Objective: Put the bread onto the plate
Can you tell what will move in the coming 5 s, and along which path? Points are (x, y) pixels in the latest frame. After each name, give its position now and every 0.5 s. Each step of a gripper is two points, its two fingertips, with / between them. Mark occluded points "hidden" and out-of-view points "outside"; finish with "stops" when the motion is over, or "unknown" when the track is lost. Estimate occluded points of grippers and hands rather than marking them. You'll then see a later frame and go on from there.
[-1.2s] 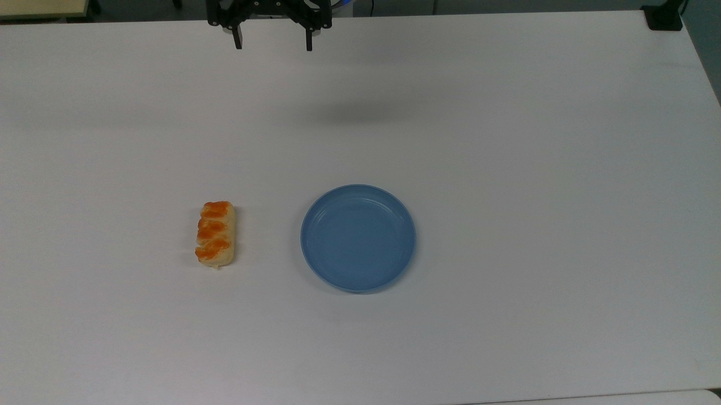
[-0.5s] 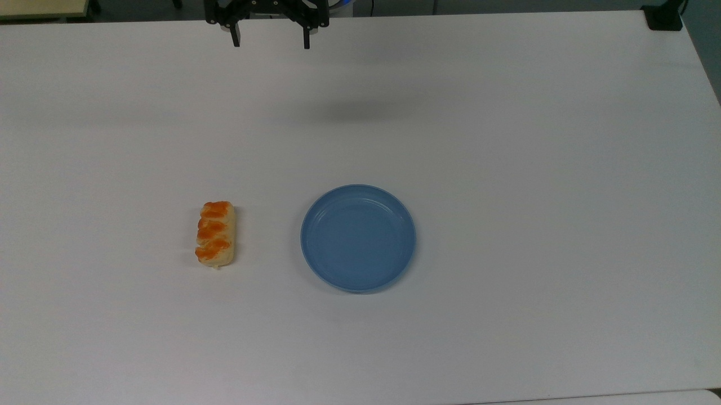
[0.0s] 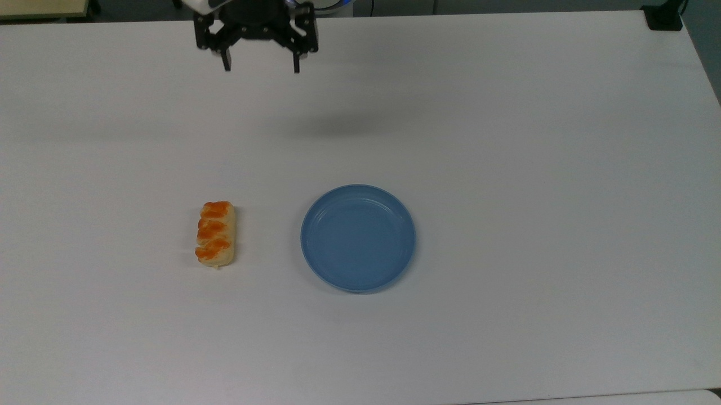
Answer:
golden bread loaf: (215, 234) (215, 234) (215, 234) (213, 236) (225, 233) (283, 228) (346, 229) stops
gripper: (230, 67)/(293, 68) (202, 132)/(261, 136) (194, 202)/(247, 207) (188, 236)/(238, 242) (202, 247)/(223, 249) (272, 235)/(296, 236) (342, 236)/(365, 237) (322, 237)/(373, 239) (309, 196)/(366, 200) (266, 59)/(329, 68) (255, 34)/(319, 43)

